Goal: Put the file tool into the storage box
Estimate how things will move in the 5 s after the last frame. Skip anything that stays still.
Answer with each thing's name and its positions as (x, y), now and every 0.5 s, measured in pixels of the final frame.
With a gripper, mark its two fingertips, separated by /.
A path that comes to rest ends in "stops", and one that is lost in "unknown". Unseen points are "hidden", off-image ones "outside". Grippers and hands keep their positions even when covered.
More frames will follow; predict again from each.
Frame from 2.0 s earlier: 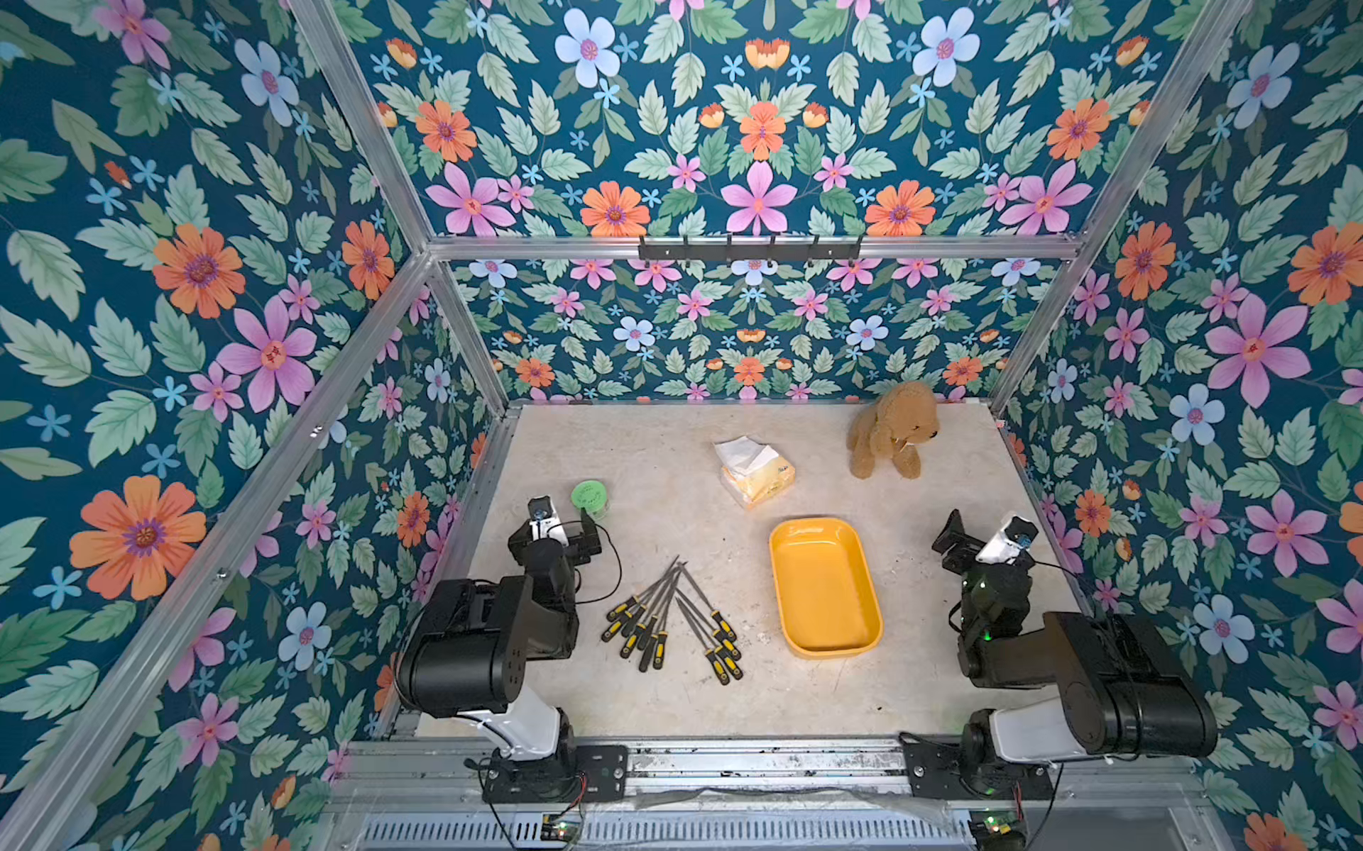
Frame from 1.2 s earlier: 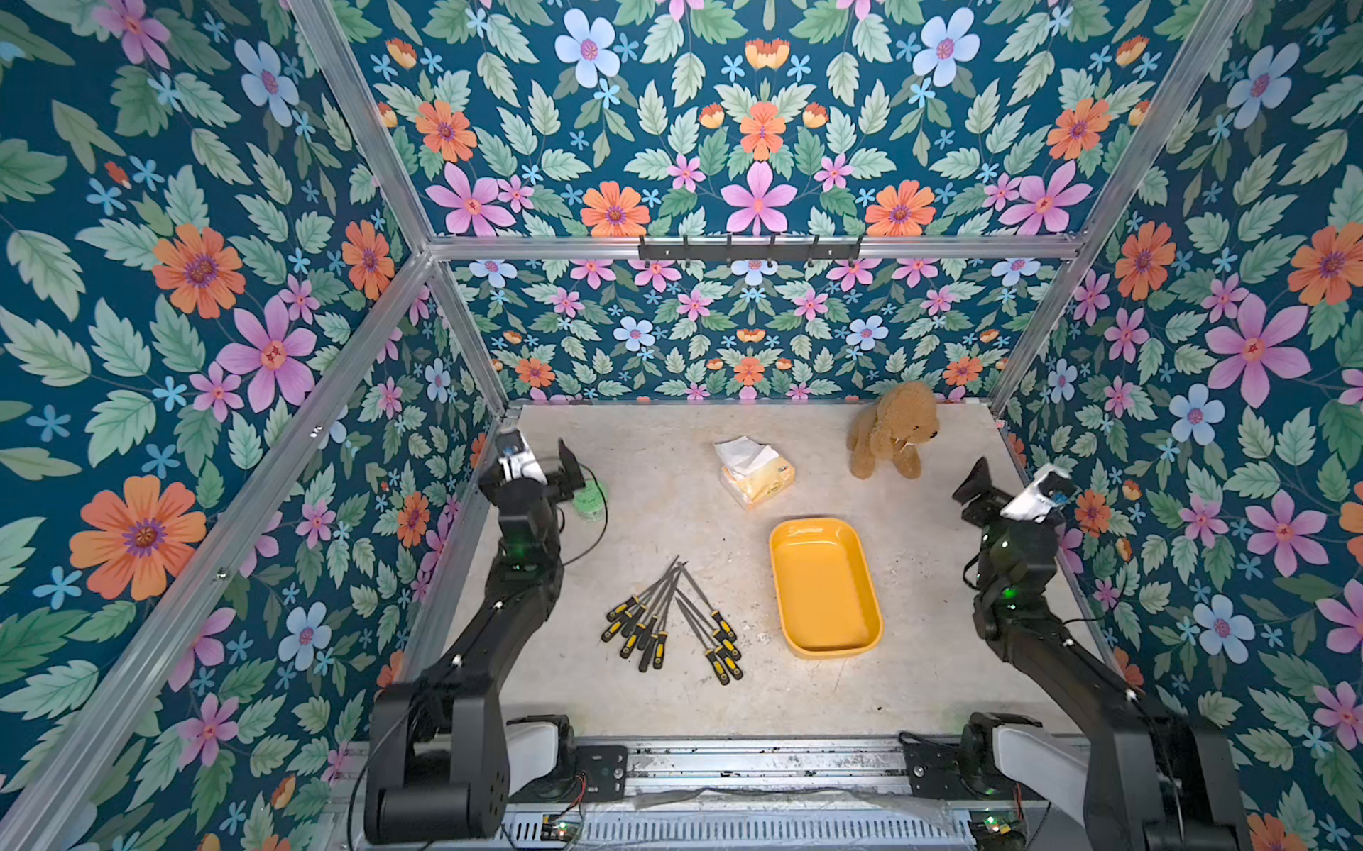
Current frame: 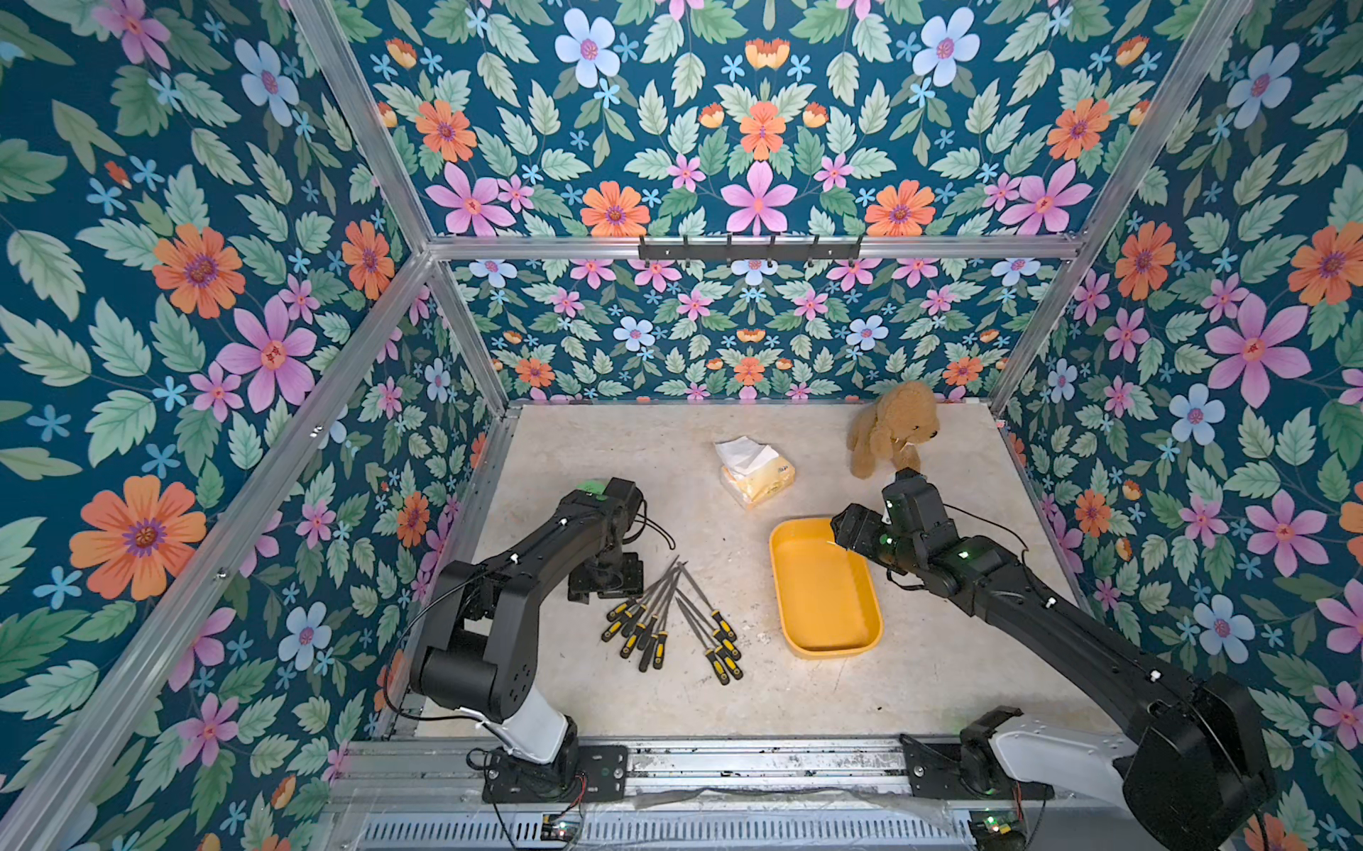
file with black-yellow handle: (643, 589) (643, 589) (631, 585) (630, 585) (611, 577) (647, 565) (688, 553) (719, 545) (726, 547) (796, 549) (841, 575)
left gripper: (590, 598)/(626, 596) (605, 600)/(628, 604) (601, 598)/(612, 604) (601, 598)/(611, 604) (597, 600)/(607, 602) (637, 591)/(647, 594) (680, 581)/(689, 585) (713, 574)/(721, 579) (719, 574)/(728, 581) (736, 545)/(752, 561) (681, 552)/(706, 563)
right gripper: (835, 523)/(854, 540) (833, 528)/(852, 545) (835, 528)/(854, 545) (837, 534)/(856, 551) (833, 534)/(852, 551) (796, 518)/(817, 536) (757, 501)/(779, 519) (732, 491)/(754, 510) (729, 501)/(738, 509) (796, 504)/(805, 506) (834, 534)/(842, 534)

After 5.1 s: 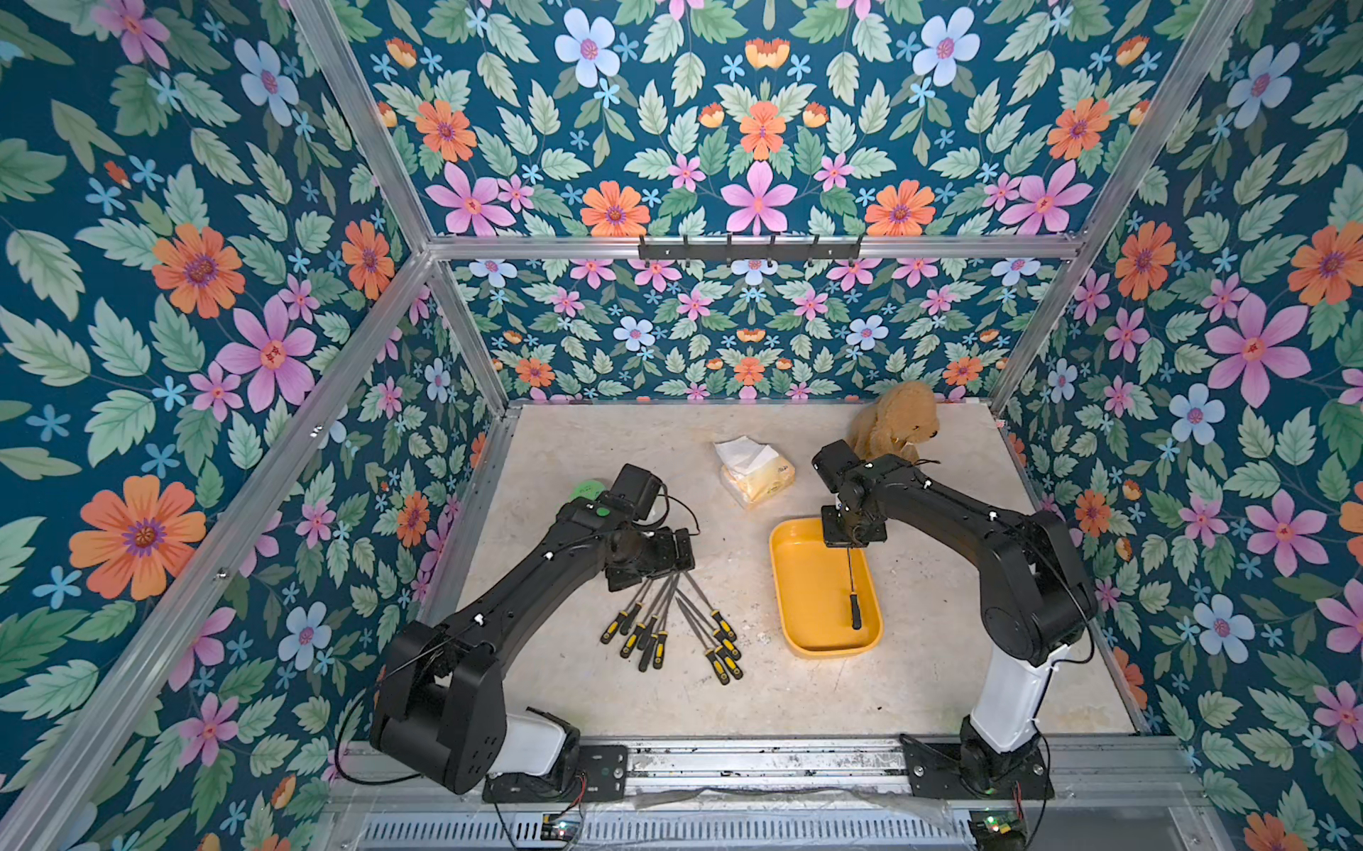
file with black-yellow handle: (633, 600) (633, 600) (633, 600) (634, 598) (635, 598) (632, 597) (629, 596) (623, 589) (617, 579) (616, 570) (660, 558)
left gripper: (664, 555)/(692, 564) (625, 584)/(656, 584) (601, 615)/(635, 613) (601, 627)/(628, 630) (599, 628)/(617, 634) (597, 625)/(611, 632) (595, 622)/(608, 629) (595, 620)/(608, 624) (597, 615)/(610, 616) (598, 606)/(611, 606) (652, 594)/(663, 598)
right gripper: (843, 543)/(852, 543) (829, 551)/(846, 550) (820, 534)/(852, 532) (815, 536)/(847, 534) (810, 542)/(842, 539) (802, 544)/(834, 542) (794, 546)/(826, 544) (787, 547)/(819, 545) (780, 544)/(812, 543) (773, 538)/(805, 538) (708, 482)/(730, 495)

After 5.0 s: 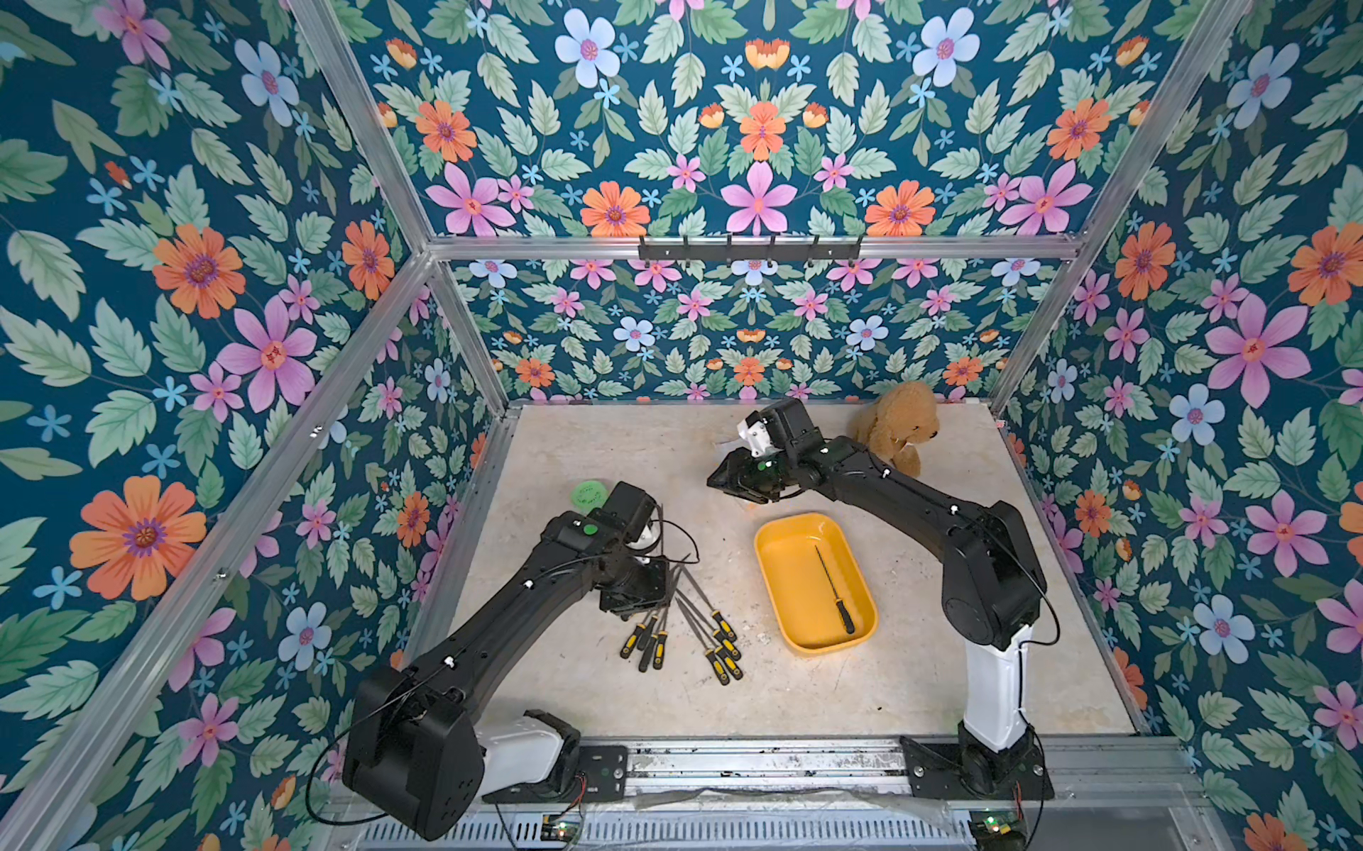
file with black-yellow handle: (658, 557) (690, 560) (703, 562) (781, 548) (823, 577) (826, 591) stops
file with black-yellow handle: (654, 587) (654, 587) (654, 587) (654, 587) (654, 587) (654, 587) (654, 587) (654, 587) (651, 586) (634, 574) (640, 560)
left gripper: (650, 594)/(660, 598) (684, 596)/(694, 600) (694, 596)/(705, 600) (714, 564)/(729, 578) (695, 574)/(712, 588) (685, 580)/(706, 593) (650, 591)/(674, 599) (622, 601)/(644, 606) (623, 604)/(636, 610) (620, 602)/(633, 606) (628, 593)/(641, 595)
right gripper: (709, 481)/(730, 494) (696, 500)/(720, 511) (705, 517)/(713, 521) (777, 499)/(785, 501) (807, 533)/(816, 533) (805, 552)/(816, 550) (803, 544)/(826, 541) (800, 535)/(832, 530) (798, 536)/(830, 532) (789, 538)/(821, 536) (772, 530)/(802, 531)

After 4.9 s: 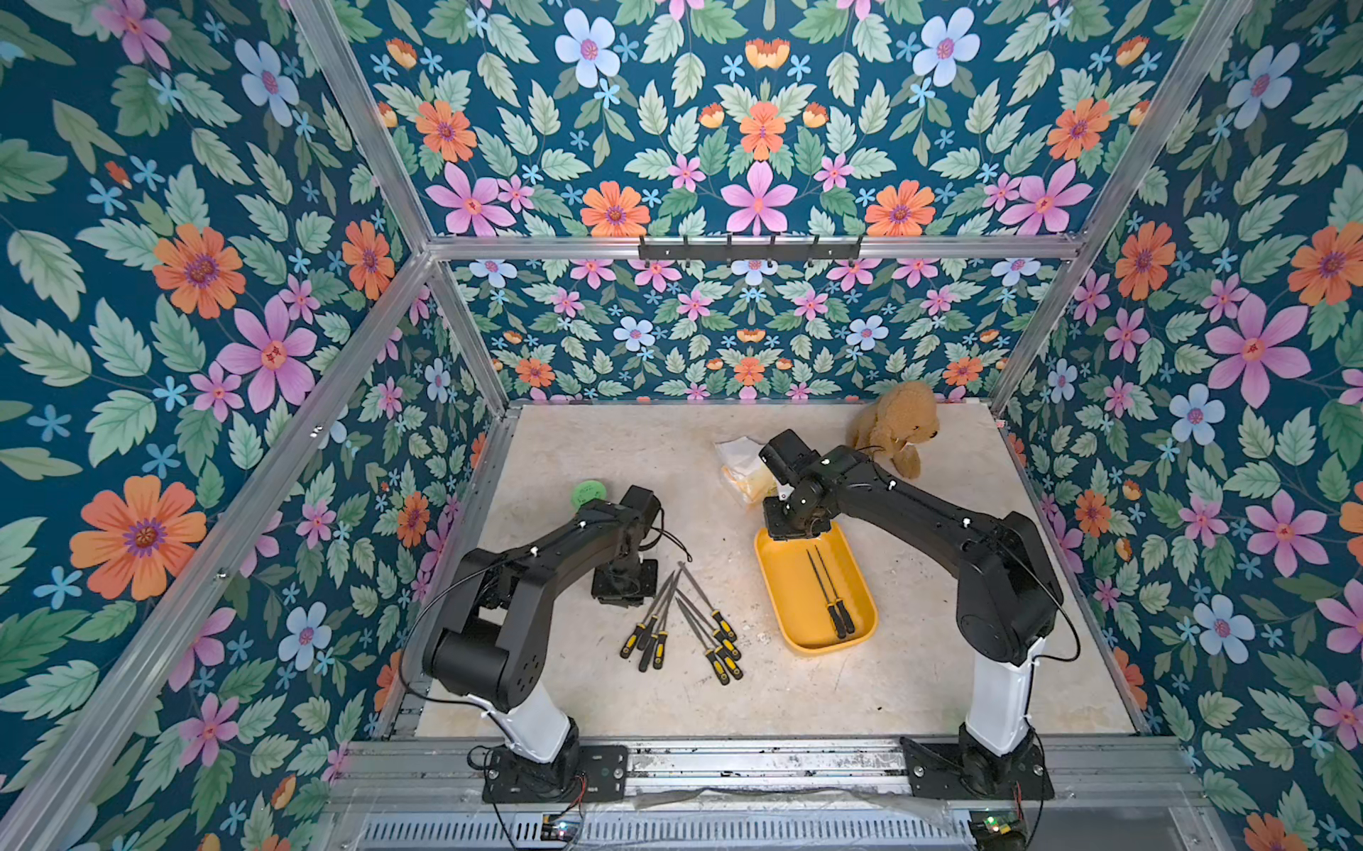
file with black-yellow handle: (633, 564) (692, 534) (709, 553) (723, 556) (782, 557) (820, 587) (818, 598) stops
left gripper: (620, 596)/(633, 598) (686, 574)/(696, 579) (701, 585)/(711, 589) (700, 579)/(715, 590) (696, 561)/(714, 574) (675, 570)/(696, 583) (654, 585)/(681, 594) (628, 600)/(656, 600) (613, 628)/(641, 628) (611, 636)/(637, 638) (616, 634)/(634, 638)
right gripper: (779, 534)/(811, 534) (720, 502)/(743, 513) (707, 508)/(726, 519) (722, 514)/(730, 517) (774, 518)/(782, 519) (803, 553)/(811, 551) (799, 568)/(809, 566) (794, 568)/(822, 562) (790, 545)/(822, 538) stops

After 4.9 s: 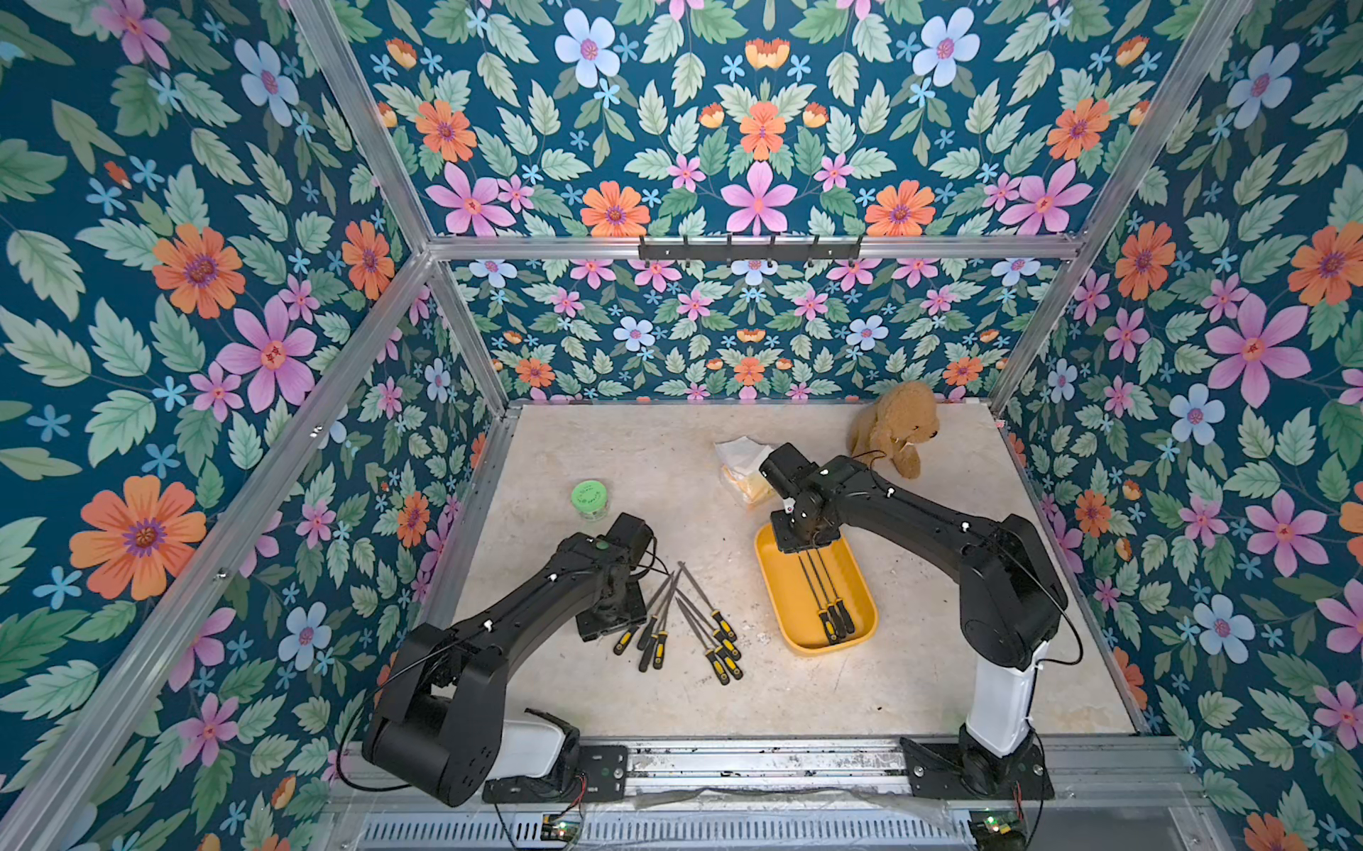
file with black-yellow handle: (645, 613) (645, 613) (636, 602) (654, 562) (703, 564) (716, 568) (756, 579) (796, 589) (809, 598) stops
left gripper: (616, 632)/(635, 636) (618, 640)/(630, 645) (618, 630)/(630, 632) (648, 589)/(658, 591) (692, 591)/(703, 596) (707, 596)/(718, 600) (702, 591)/(715, 600) (696, 587)/(712, 600) (687, 588)/(706, 602) (667, 597)/(691, 607) (644, 614)/(671, 618)
right gripper: (790, 549)/(822, 543) (788, 549)/(820, 543) (783, 549)/(815, 543) (756, 515)/(784, 519) (709, 517)/(730, 528) (713, 528)/(722, 532) (747, 541)/(756, 543) (781, 554)/(790, 553) (792, 566)/(803, 563) (788, 571)/(808, 565) (788, 564)/(818, 555)

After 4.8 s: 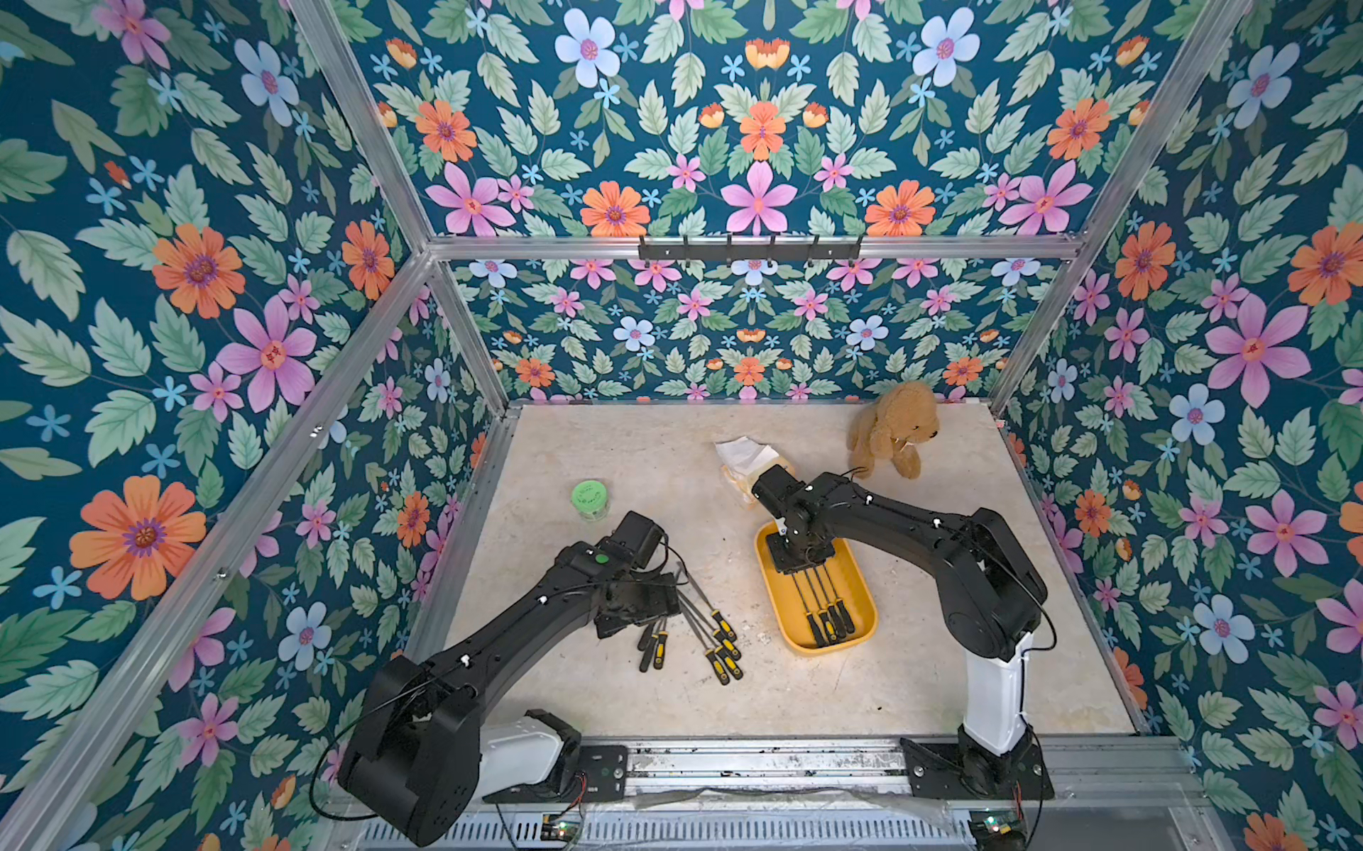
file with black-yellow handle: (658, 608) (658, 608) (656, 606) (651, 595) (647, 579) (703, 547) (716, 559) (756, 566) (800, 586) (795, 599) (793, 603)
left gripper: (650, 606)/(677, 611) (635, 627)/(661, 628) (629, 632)/(648, 635) (633, 622)/(646, 625) (637, 608)/(650, 611) (694, 581)/(705, 585) (706, 583)/(720, 590) (702, 575)/(721, 589) (684, 579)/(706, 592) (672, 591)/(697, 601) (660, 603)/(687, 611)
right gripper: (786, 568)/(816, 560) (790, 558)/(821, 549) (789, 554)/(821, 546) (784, 554)/(816, 546) (782, 551)/(814, 545) (720, 502)/(743, 513) (713, 509)/(730, 517) (750, 520)/(759, 523) (785, 548)/(794, 547) (778, 567)/(789, 563) (777, 570)/(800, 563)

